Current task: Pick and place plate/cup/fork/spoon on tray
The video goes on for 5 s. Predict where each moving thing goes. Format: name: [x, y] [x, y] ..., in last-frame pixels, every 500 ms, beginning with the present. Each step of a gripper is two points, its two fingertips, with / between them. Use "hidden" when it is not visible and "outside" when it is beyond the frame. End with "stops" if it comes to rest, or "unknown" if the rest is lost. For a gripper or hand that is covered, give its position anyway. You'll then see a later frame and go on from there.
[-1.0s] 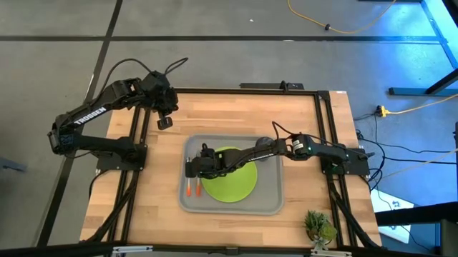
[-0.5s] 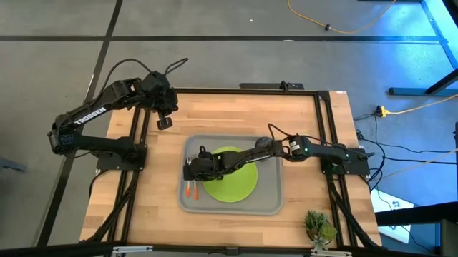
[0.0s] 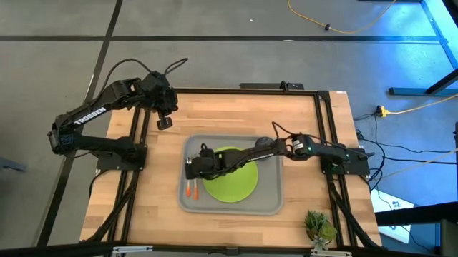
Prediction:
robot's left gripper: [175, 108]/[176, 110] [175, 108]/[176, 110] [176, 108]/[176, 110] [177, 110]/[177, 110] [186, 115]/[186, 115] [175, 108]/[175, 108] [145, 110]/[145, 110] [111, 119]/[111, 119] [124, 118]/[124, 118] [153, 113]/[153, 113] [168, 117]/[168, 117]
robot's right gripper: [196, 174]/[197, 174] [203, 157]/[204, 157] [221, 132]/[221, 132] [250, 109]/[250, 109] [280, 106]/[280, 106] [293, 109]/[293, 109] [295, 120]/[296, 120] [301, 128]/[301, 128] [293, 131]/[293, 131] [288, 135]/[288, 135] [285, 139]/[285, 139]

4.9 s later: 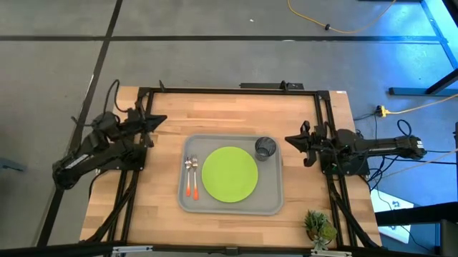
robot's left gripper: [166, 116]/[166, 116] [171, 117]/[171, 117] [177, 119]/[177, 119] stops
robot's right gripper: [285, 138]/[285, 138] [284, 143]/[284, 143] [283, 143]/[283, 143] [282, 143]/[282, 142] [281, 146]/[281, 146] stops

